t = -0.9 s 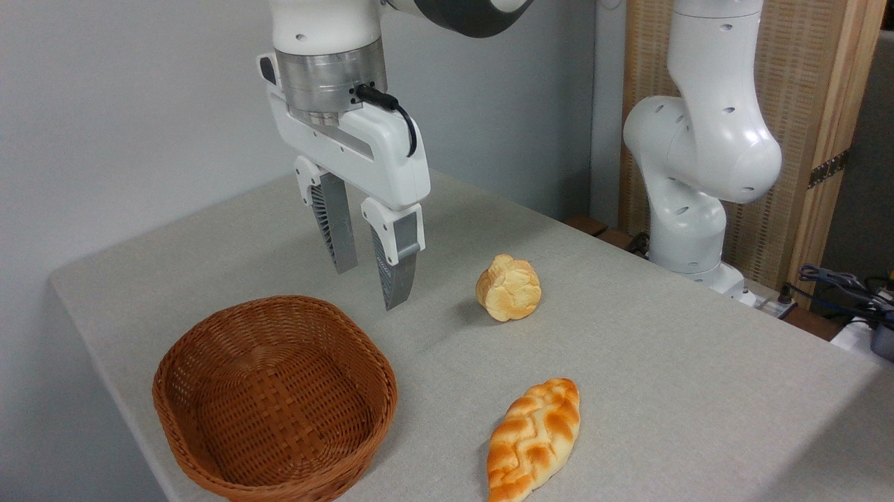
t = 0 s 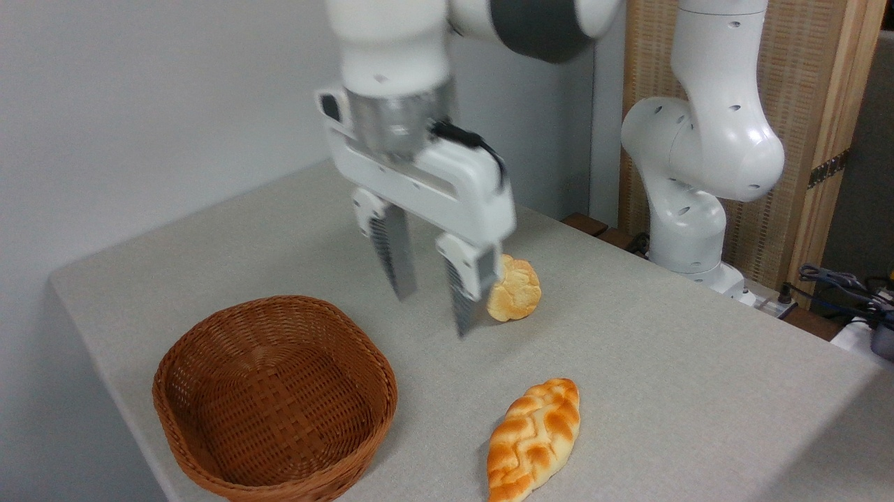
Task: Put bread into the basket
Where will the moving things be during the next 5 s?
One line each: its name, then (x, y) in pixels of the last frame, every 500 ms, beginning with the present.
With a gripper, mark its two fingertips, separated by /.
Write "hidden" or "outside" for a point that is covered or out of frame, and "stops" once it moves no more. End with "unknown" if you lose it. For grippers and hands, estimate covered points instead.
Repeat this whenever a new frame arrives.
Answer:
long braided bread: (534, 441) (534, 441) (533, 441) (531, 441) (529, 441) (528, 441) (523, 438) (483, 415) (386, 412) (289, 409) (279, 398)
robot gripper: (407, 296)/(468, 333) (479, 370)/(547, 406) (492, 408)/(558, 445) (508, 421)/(571, 454) (507, 420)/(563, 453) (508, 420)/(555, 450) (509, 416)/(543, 436) (470, 383)/(505, 406) (371, 362)/(406, 395) (272, 340)/(307, 383) (302, 323)/(348, 370)

